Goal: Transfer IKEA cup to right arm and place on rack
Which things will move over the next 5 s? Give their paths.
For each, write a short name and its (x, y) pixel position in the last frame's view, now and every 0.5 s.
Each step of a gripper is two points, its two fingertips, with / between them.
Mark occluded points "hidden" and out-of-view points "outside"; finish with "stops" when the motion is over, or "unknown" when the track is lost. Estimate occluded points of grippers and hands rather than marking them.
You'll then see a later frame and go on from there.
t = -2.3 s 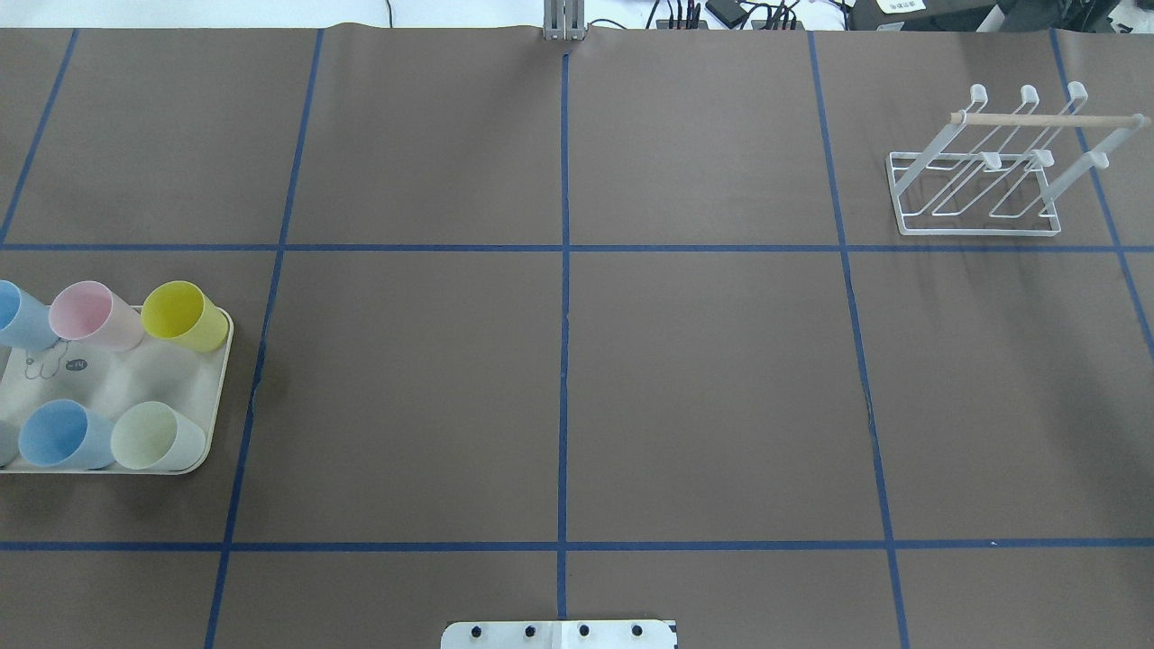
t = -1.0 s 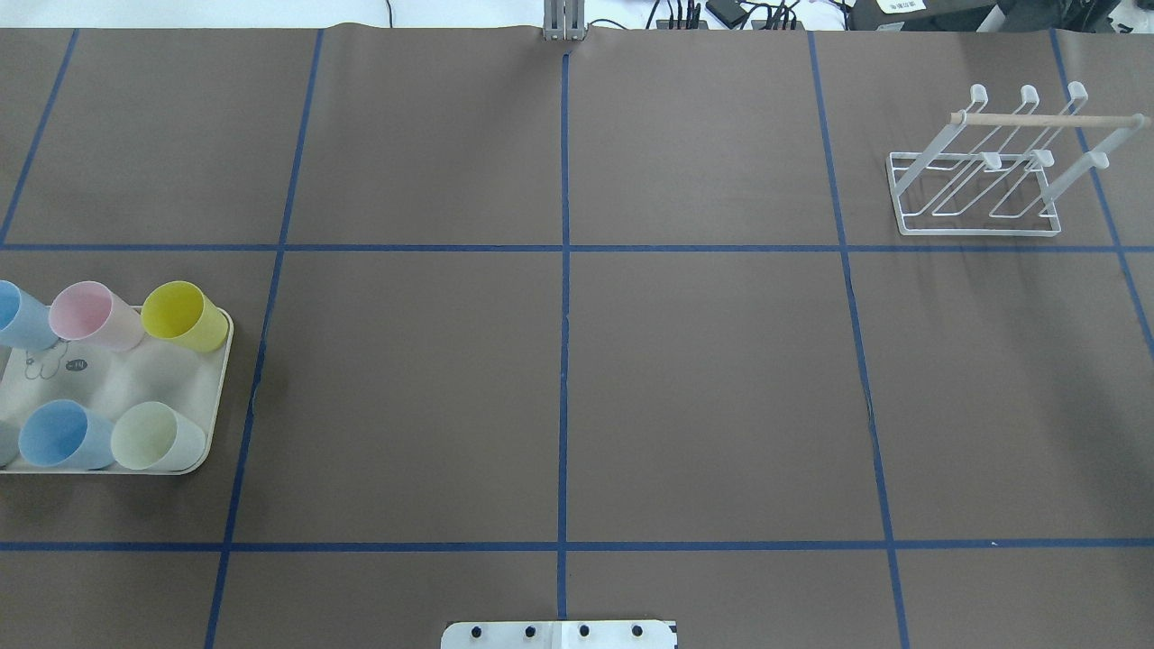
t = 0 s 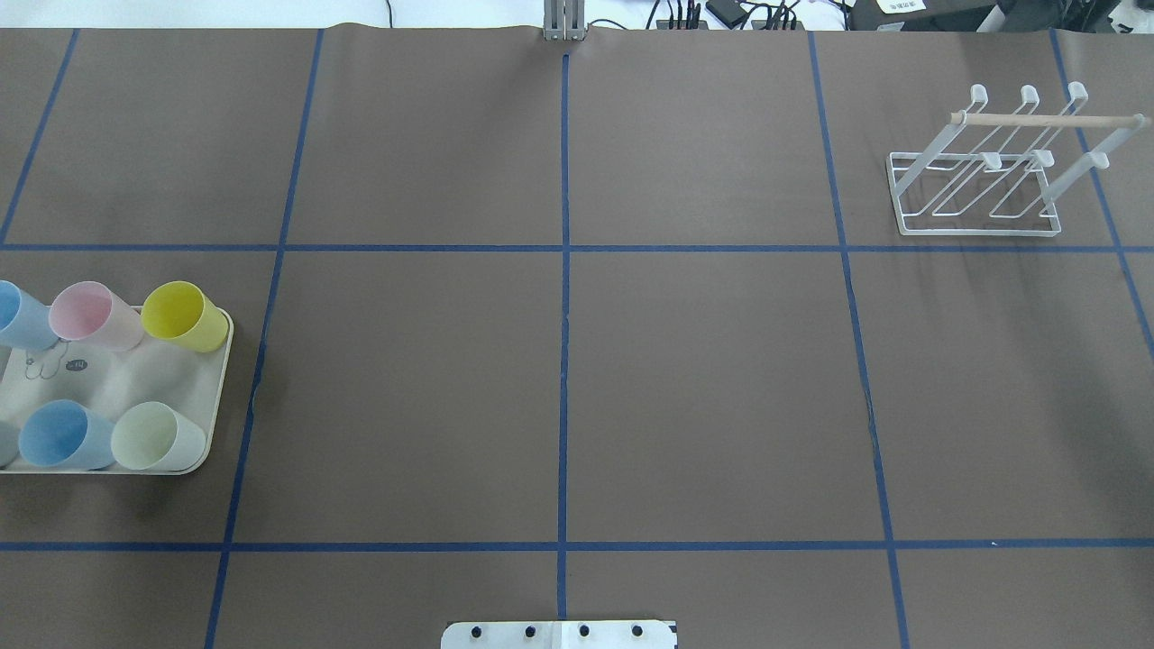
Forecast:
light blue cup: (16, 315) (16, 315) (16, 315) (16, 315) (14, 311) (11, 297) (5, 275) hidden (4, 128) (118, 117) (260, 104)
robot's left gripper: outside outside outside outside outside outside outside outside outside (59, 104)/(60, 103) (278, 116)/(278, 115)
robot's right gripper: outside outside outside outside outside outside outside (1113, 161)/outside (956, 155)/(1021, 171) (765, 149)/(829, 185) (647, 110)/(701, 178)

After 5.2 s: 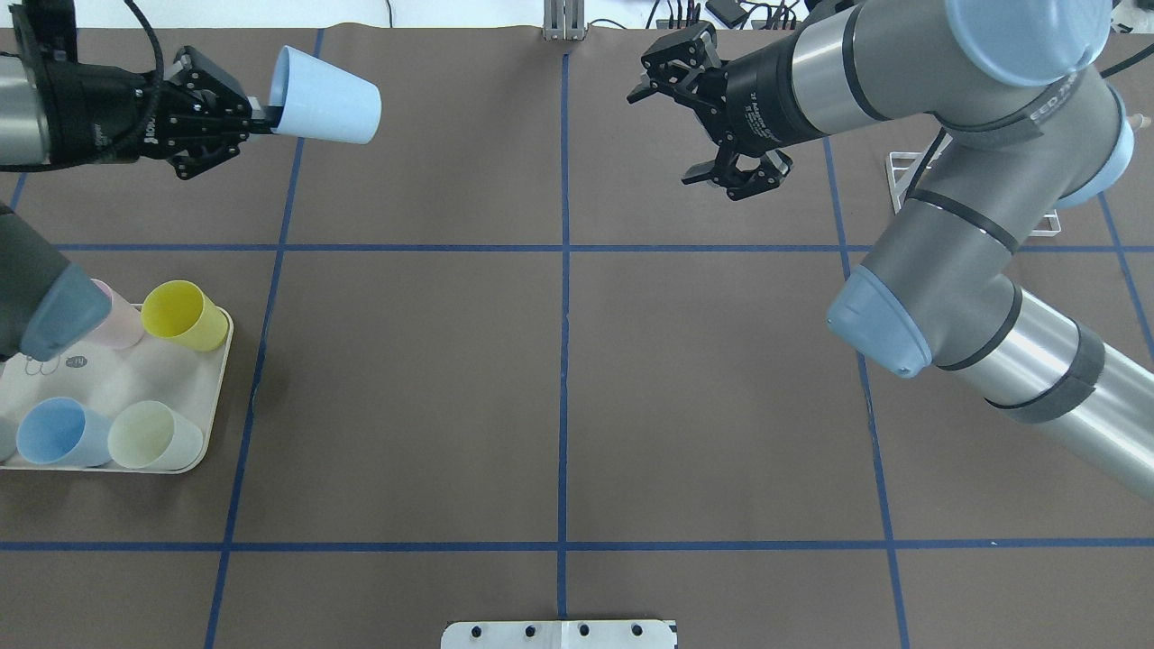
light blue cup: (325, 97) (377, 88) (423, 81) (456, 83) (484, 89) (493, 96) (495, 106) (529, 98) (643, 102) (799, 97) (954, 91)
robot's left gripper: (322, 118)/(322, 116) (343, 116)/(342, 114) (414, 114)/(413, 112) (444, 117)/(443, 115) (466, 125)/(466, 123) (476, 133)/(475, 130) (481, 155)/(472, 103) (471, 169)/(454, 84) (459, 159)/(441, 73) stops
robot's right gripper: (621, 79)/(660, 162) (595, 37)/(609, 136) (545, 33)/(558, 138) (518, 35)/(529, 142) (511, 42)/(520, 149) (507, 47)/(516, 148) (501, 67)/(508, 144) (518, 55)/(526, 131) (635, 60)/(645, 128) (804, 43)/(821, 97) (938, 49)/(975, 77)

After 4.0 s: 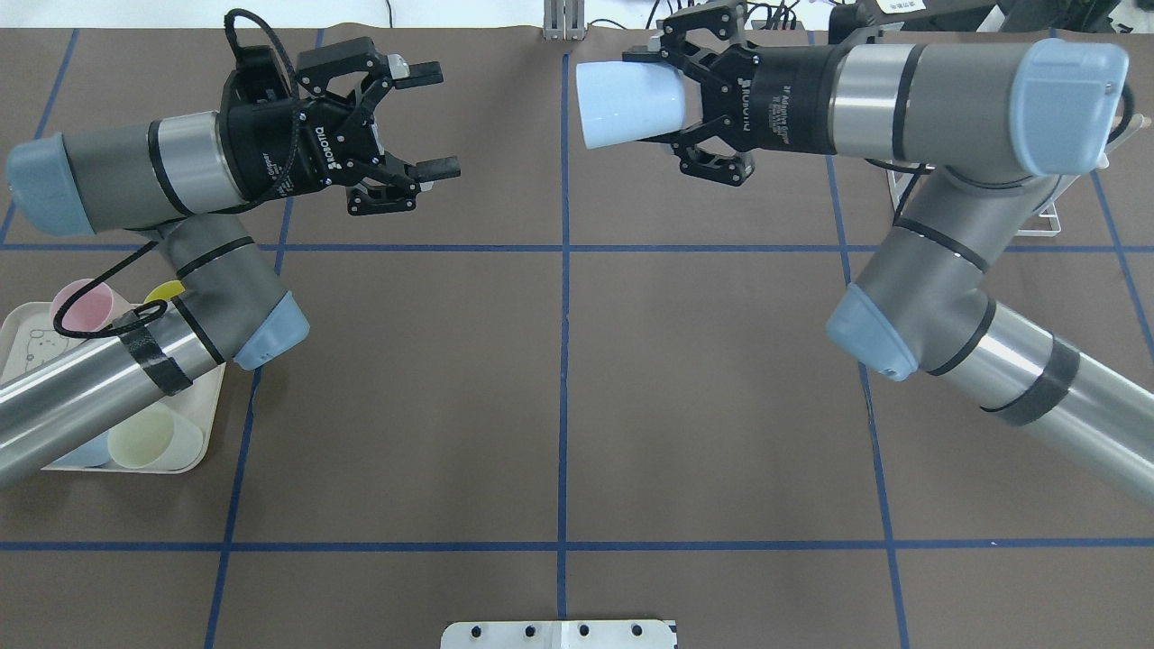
light blue cup: (629, 103) (785, 97) (940, 92) (1028, 121) (1044, 145) (1029, 159) (1017, 169) (1010, 173) (1004, 178) (997, 181) (982, 183)
robot's left gripper: (460, 160)/(442, 75) (456, 157)/(437, 71) (457, 160)/(442, 78) (458, 161)/(443, 80) (461, 162)/(447, 81) (461, 164)/(447, 82) (460, 163)/(446, 82) (460, 163)/(447, 82) (460, 163)/(445, 81) (460, 162)/(446, 81) (437, 164)/(424, 89)
robot's right gripper: (621, 60)/(631, 130) (788, 47)/(804, 102) (928, 45)/(963, 76) (1026, 97)/(1077, 105) (1016, 143)/(1068, 146) (1003, 148)/(1056, 150) (998, 141)/(1051, 144) (997, 143)/(1050, 144) (985, 153)/(1038, 153) (978, 161)/(1032, 162) (962, 157)/(1034, 159)

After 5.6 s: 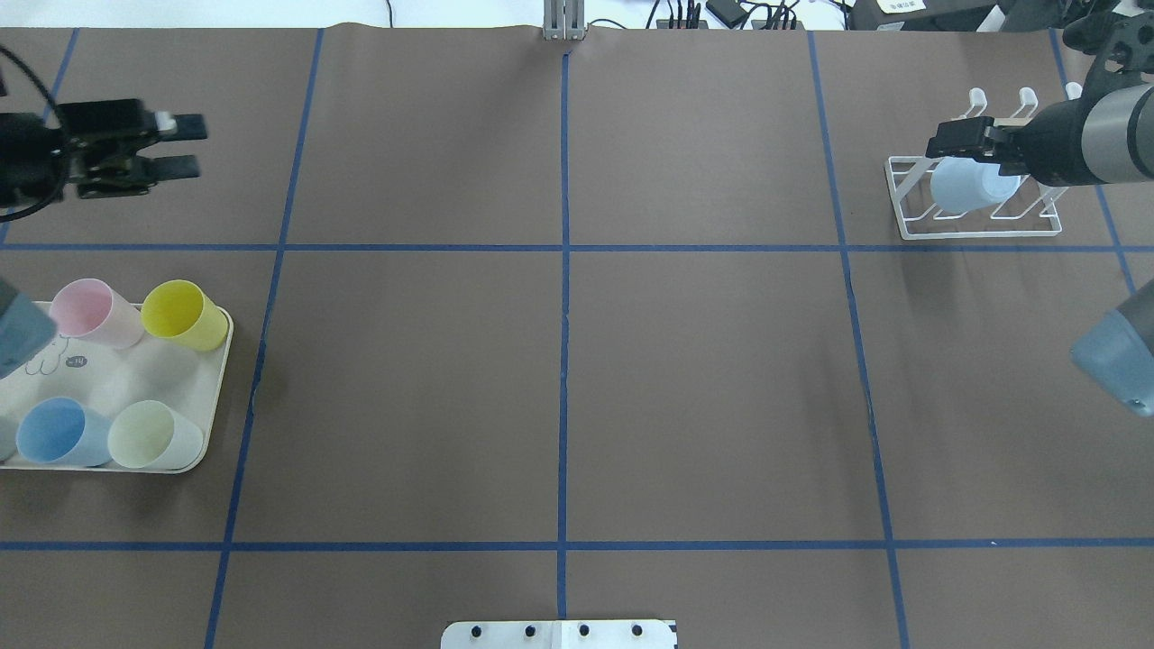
grey cup: (2, 438) (2, 438) (2, 438) (2, 438) (2, 438) (3, 442) hidden hidden (16, 228) (96, 113) (289, 38)
robot's left gripper: (207, 162)/(211, 127) outside/(24, 253) outside outside outside outside outside outside outside (159, 104)/(159, 102) (329, 64)/(329, 61)
robot's right gripper: (934, 149)/(1002, 164) (924, 152)/(992, 167) (910, 162)/(977, 176) (889, 172)/(955, 190) (886, 176)/(951, 194) (883, 179)/(948, 196) (881, 177)/(947, 195) (870, 180)/(935, 198) (728, 182)/(785, 223) (574, 145)/(620, 226) (504, 69)/(517, 185)

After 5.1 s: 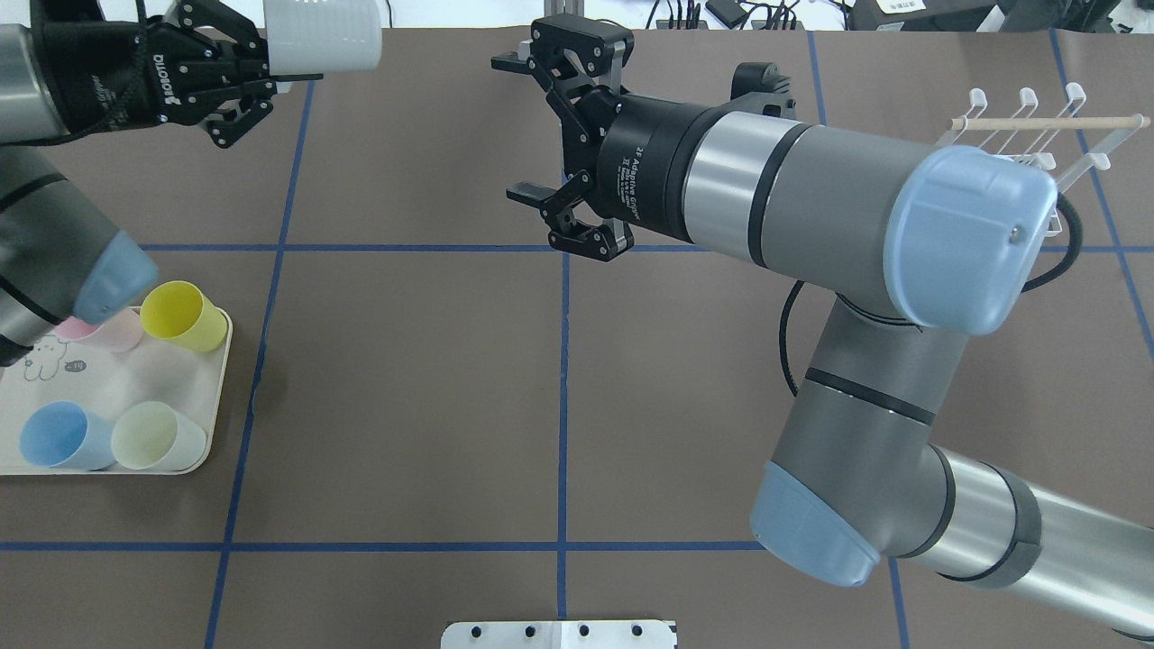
grey cup: (323, 25) (411, 56) (475, 82) (481, 93) (481, 91) (480, 93) (484, 93) (495, 87) (641, 130) (786, 151) (924, 168)
robot's left gripper: (348, 67)/(348, 64) (438, 100)/(437, 96) (475, 124)/(475, 121) (479, 137)/(479, 134) (482, 135)/(481, 132) (481, 136)/(481, 132) (481, 154)/(477, 108) (463, 172)/(453, 76) (430, 165)/(422, 77) (356, 148)/(348, 71) (274, 143)/(276, 94)
robot's right gripper: (503, 61)/(512, 180) (508, 51)/(505, 168) (502, 51)/(502, 167) (507, 39)/(507, 156) (507, 38)/(508, 153) (506, 43)/(506, 145) (502, 52)/(503, 134) (536, 50)/(540, 130) (658, 80)/(666, 149) (790, 107)/(812, 155) (910, 121)/(947, 149)

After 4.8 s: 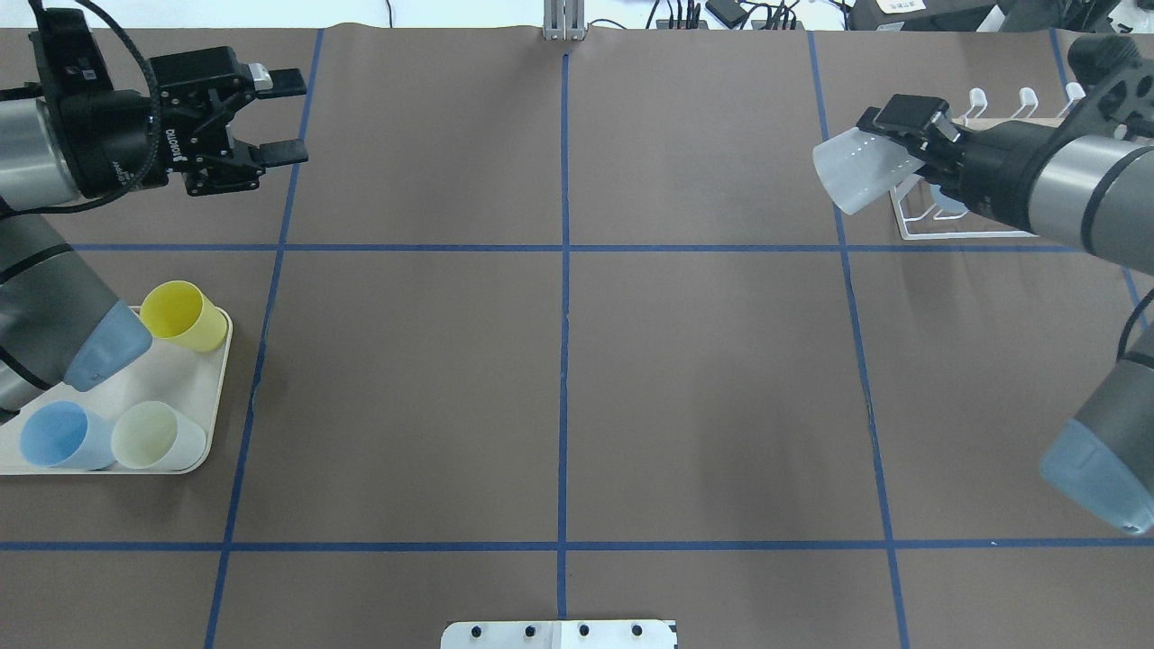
grey cup: (867, 164) (1009, 175) (1091, 180) (1104, 149) (1092, 133) (1084, 136) (1074, 147) (1060, 159) (1039, 172) (1031, 175) (1029, 176)
robot's left gripper: (307, 145)/(303, 83) (246, 136)/(259, 100) (240, 142)/(257, 110) (240, 144)/(258, 112) (240, 143)/(257, 110) (239, 141)/(255, 108) (240, 140)/(256, 108) (240, 141)/(256, 109) (240, 139)/(256, 107) (165, 114)/(196, 103) outside/(38, 169)
robot's right gripper: (857, 120)/(889, 155) (995, 130)/(1040, 149) (1075, 147)/(1129, 156) (1091, 120)/(1147, 124) (1072, 101)/(1128, 106) (1070, 108)/(1124, 113) (1063, 119)/(1117, 123) (1049, 130)/(1102, 133) (1035, 132)/(1107, 137) (1014, 113)/(1083, 120) (999, 120)/(1064, 135)

